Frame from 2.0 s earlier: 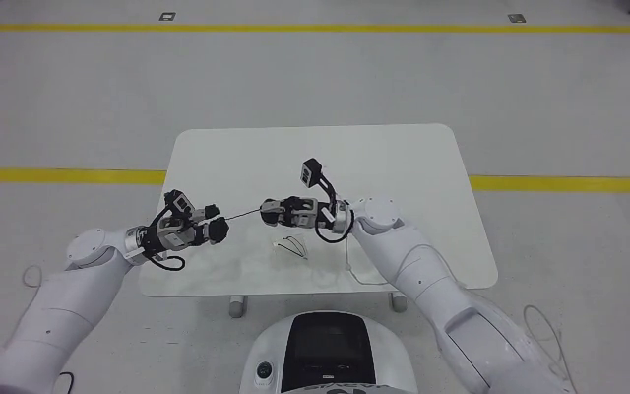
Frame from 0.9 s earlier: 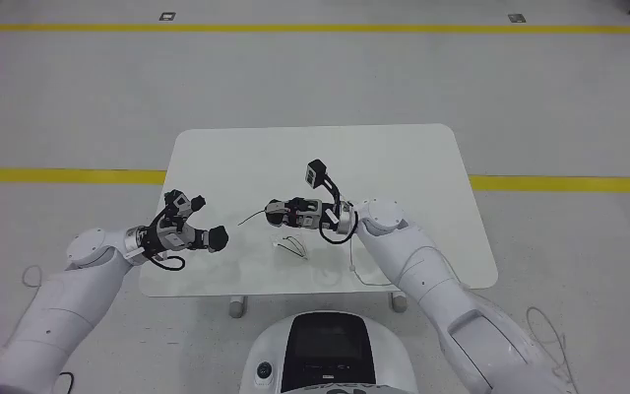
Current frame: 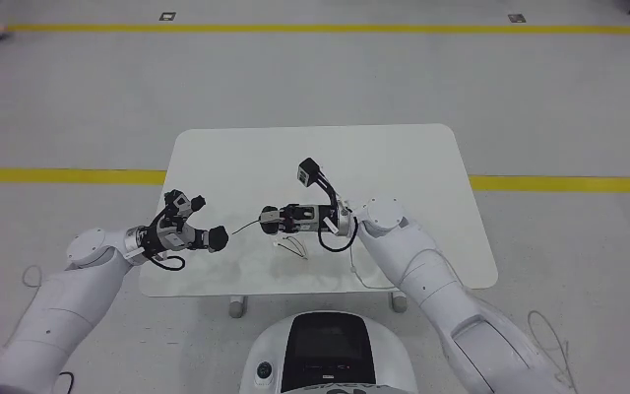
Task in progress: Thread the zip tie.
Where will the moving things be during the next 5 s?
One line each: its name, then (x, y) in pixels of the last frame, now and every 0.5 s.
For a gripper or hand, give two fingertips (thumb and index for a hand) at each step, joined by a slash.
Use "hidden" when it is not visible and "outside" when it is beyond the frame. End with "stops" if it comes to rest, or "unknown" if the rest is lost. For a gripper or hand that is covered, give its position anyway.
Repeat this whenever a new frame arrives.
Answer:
black zip tie: (255, 222) (250, 220) (246, 224) (243, 228) (247, 230) (248, 229) (249, 232) (249, 235) (247, 236) stops
robot's left gripper: (228, 239)/(201, 199) (236, 249)/(217, 220) (245, 248)/(226, 219) (257, 252)/(229, 221) (256, 249)/(231, 219) (256, 246)/(236, 222) (254, 241)/(240, 226) (252, 238)/(239, 225) (254, 238)/(244, 228) (255, 237)/(250, 231) (256, 238)/(253, 234)
robot's right gripper: (258, 218)/(258, 218) (256, 215)/(256, 215) (252, 219)/(252, 220) (247, 224)/(247, 225) (249, 227)/(249, 228) (253, 225)/(253, 225) (254, 231)/(254, 232) (261, 231)/(261, 232) (258, 237)/(258, 237) stops

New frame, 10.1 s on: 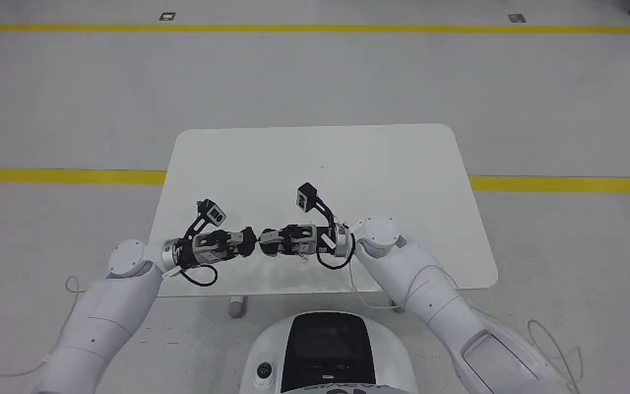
black zip tie: (239, 240) (239, 240) (239, 241) (238, 241) (239, 243) (228, 224) (223, 225) stops
robot's left gripper: (256, 238)/(256, 237) (256, 238)/(256, 237) (257, 239)/(257, 238) (256, 238)/(256, 238) (258, 242)/(257, 242) (246, 212)/(246, 212) (238, 222)/(237, 221) stops
robot's right gripper: (258, 239)/(258, 239) (258, 240)/(258, 240) (258, 240)/(258, 241) (260, 233)/(261, 240) (274, 213)/(273, 242) (274, 213)/(274, 242) (274, 213)/(274, 242) (270, 210)/(278, 237) (279, 225)/(314, 238) (270, 233)/(314, 231) (265, 244)/(309, 235)

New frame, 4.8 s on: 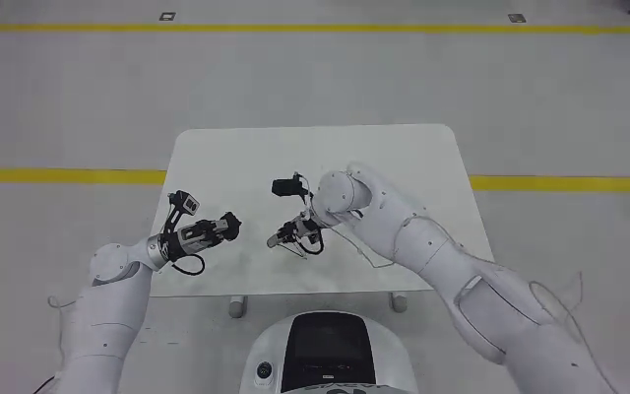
robot's right gripper: (265, 245)/(309, 235) (263, 245)/(307, 228) (256, 254)/(300, 233) (261, 255)/(302, 233) (285, 249)/(287, 248) (289, 261)/(289, 260) (284, 264)/(297, 256) (284, 265)/(299, 255) (287, 258)/(297, 252) (289, 260)/(298, 254) (295, 256)/(295, 255)

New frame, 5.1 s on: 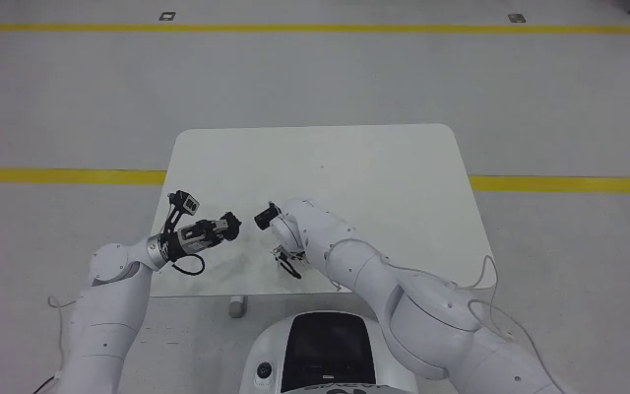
black zip tie: (289, 251) (286, 243) (282, 228) (279, 211) (273, 203) (268, 201) (264, 201) (257, 203) (252, 206) (247, 209) (245, 210)
robot's right gripper: (293, 254)/(293, 254) (282, 243)/(283, 242) (279, 225)/(279, 225) (278, 221)/(278, 221) (273, 200)/(274, 200) (266, 202)/(267, 202) (262, 197)/(263, 196) (255, 200)/(256, 200) (250, 202)/(251, 202) (246, 204)/(247, 204) (244, 205)/(244, 205)

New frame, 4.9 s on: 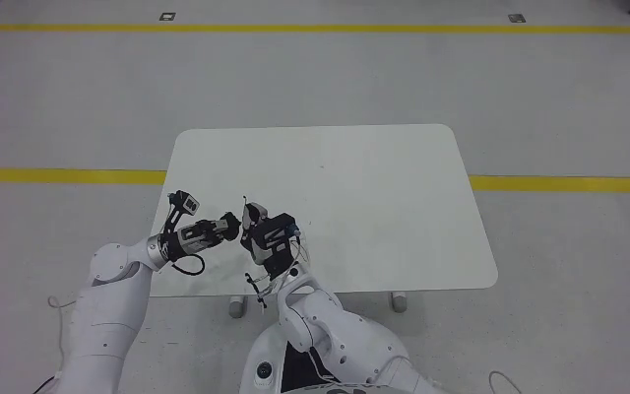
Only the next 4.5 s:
robot's right gripper: (244, 205)/(245, 205) (242, 205)/(243, 205) (242, 207)/(242, 207) (242, 206)/(243, 205) (242, 206)/(243, 206) (246, 207)/(247, 207) (247, 210)/(247, 210) (242, 213)/(242, 213) stops

